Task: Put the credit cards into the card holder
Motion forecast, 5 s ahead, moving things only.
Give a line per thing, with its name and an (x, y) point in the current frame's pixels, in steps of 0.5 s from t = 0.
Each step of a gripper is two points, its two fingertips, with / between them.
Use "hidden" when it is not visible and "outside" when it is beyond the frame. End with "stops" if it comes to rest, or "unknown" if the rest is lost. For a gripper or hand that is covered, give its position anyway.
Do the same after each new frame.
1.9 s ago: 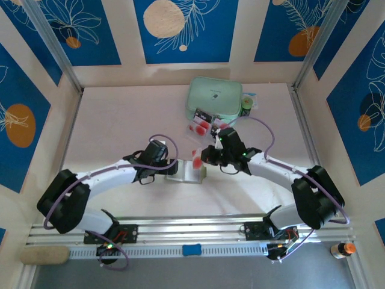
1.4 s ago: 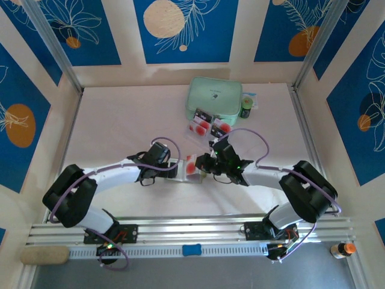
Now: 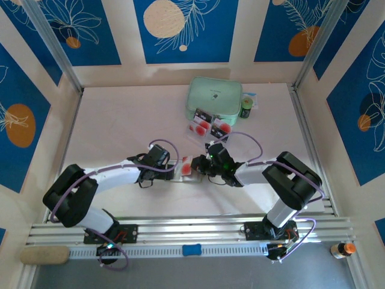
white card with red circles: (187, 166) (186, 166) (186, 167) (186, 168) (185, 170) (185, 171) (185, 171) (182, 171) (179, 171) (176, 171) (173, 172)
robot's left gripper: (149, 169)/(169, 171) (149, 169)/(169, 171) (149, 168)/(169, 170) (149, 169)/(169, 171) (149, 170)/(169, 172) (149, 170)/(169, 171) (150, 170)/(169, 172) (150, 170)/(169, 171) (148, 167)/(168, 167) (142, 171)/(162, 169) (141, 171)/(162, 170)
robot's right gripper: (192, 163)/(192, 163) (191, 163)/(191, 163) (191, 164)/(191, 164) (192, 166)/(192, 166) (192, 168)/(192, 168) (192, 169)/(192, 169) (192, 170)/(192, 170) (188, 169)/(188, 169) (187, 167)/(191, 168) (185, 166)/(185, 166) (179, 169)/(179, 169)

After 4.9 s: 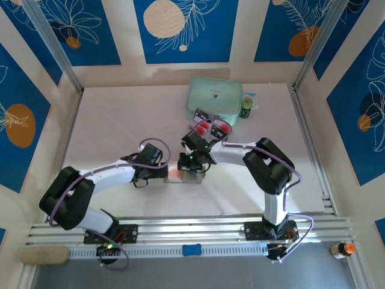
robot's left gripper: (141, 171)/(162, 170) (141, 171)/(162, 170) (138, 173)/(158, 172) (138, 173)/(158, 172) (138, 173)/(158, 172) (138, 173)/(159, 171) (138, 165)/(159, 162) (149, 164)/(169, 161) (158, 170)/(178, 169) stops
robot's right gripper: (180, 168)/(180, 168) (179, 168)/(179, 168) (181, 167)/(181, 167) (180, 171)/(180, 171) (179, 172)/(179, 172) (178, 169)/(178, 169) (186, 158)/(188, 158) (199, 158)/(200, 158) (194, 162)/(194, 162) (193, 163)/(193, 163) (190, 164)/(190, 164)

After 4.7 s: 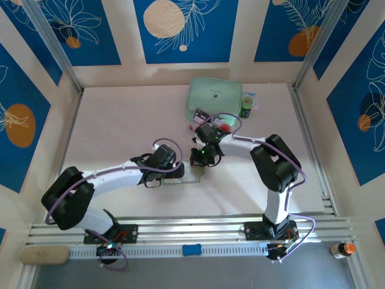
robot's right gripper: (193, 165)/(193, 165) (189, 164)/(189, 164) (188, 164)/(188, 164) (192, 162)/(192, 162) (189, 165)/(189, 165) (186, 165)/(186, 165) (188, 163)/(188, 163) (188, 163)/(193, 164) (186, 164)/(192, 165) stops

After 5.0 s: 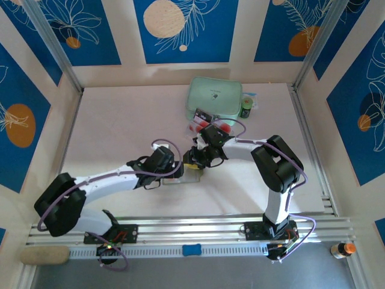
black credit card: hidden (220, 134) hidden hidden hidden hidden (220, 134) (220, 134) (218, 135) (216, 132) (206, 135)
robot's left gripper: (160, 168)/(179, 167) (151, 168)/(172, 167) (148, 168)/(169, 167) (147, 169)/(168, 168) (147, 169)/(168, 168) (147, 171)/(168, 170) (147, 172)/(168, 171) (147, 171)/(168, 170) stops
robot's right gripper: (184, 164)/(189, 166) (173, 159)/(179, 161) (165, 163)/(172, 166) (158, 155)/(164, 158) (164, 145)/(170, 148) (197, 129)/(204, 130) (219, 125)/(224, 124) (219, 130)/(224, 129) (220, 130)/(220, 130) (218, 128)/(218, 128) (211, 127)/(211, 127)

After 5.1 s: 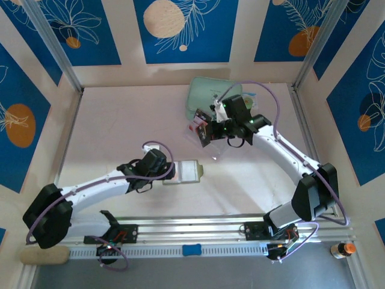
black credit card: (203, 135) (192, 157) (185, 164) (184, 166) (184, 166) (183, 167) (183, 168) (183, 168) (183, 170) (183, 171) (180, 171)
robot's left gripper: (148, 168)/(169, 167) (147, 168)/(169, 169) (147, 170)/(168, 172) (146, 170)/(167, 172) stops
robot's right gripper: (207, 132)/(207, 132) (193, 155)/(193, 155) (191, 164)/(191, 164) (190, 163)/(190, 163) (190, 163)/(190, 163) (189, 163)/(190, 163) (188, 164)/(188, 164) (188, 165)/(188, 165) (188, 168)/(188, 168) stops

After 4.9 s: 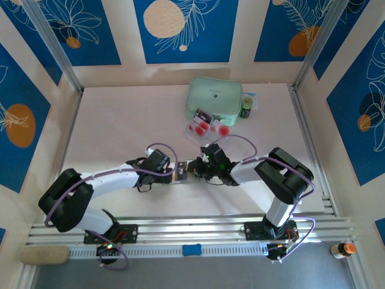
black credit card: (181, 171) (176, 172) (175, 172) (174, 172) (173, 172) (169, 173) stops
robot's left gripper: (145, 173)/(166, 174) (145, 173)/(166, 174) (138, 168)/(159, 166) (136, 176)/(157, 173) (136, 176)/(157, 173) (136, 175)/(157, 173) (134, 174)/(155, 170) (133, 177)/(154, 174) stops
robot's right gripper: (188, 168)/(188, 168) (180, 168)/(182, 169) (182, 166)/(185, 167) (179, 168)/(179, 168) (179, 170)/(179, 170) (174, 171)/(174, 171) (178, 166)/(178, 166) (178, 169)/(178, 169) (178, 170)/(178, 170) stops

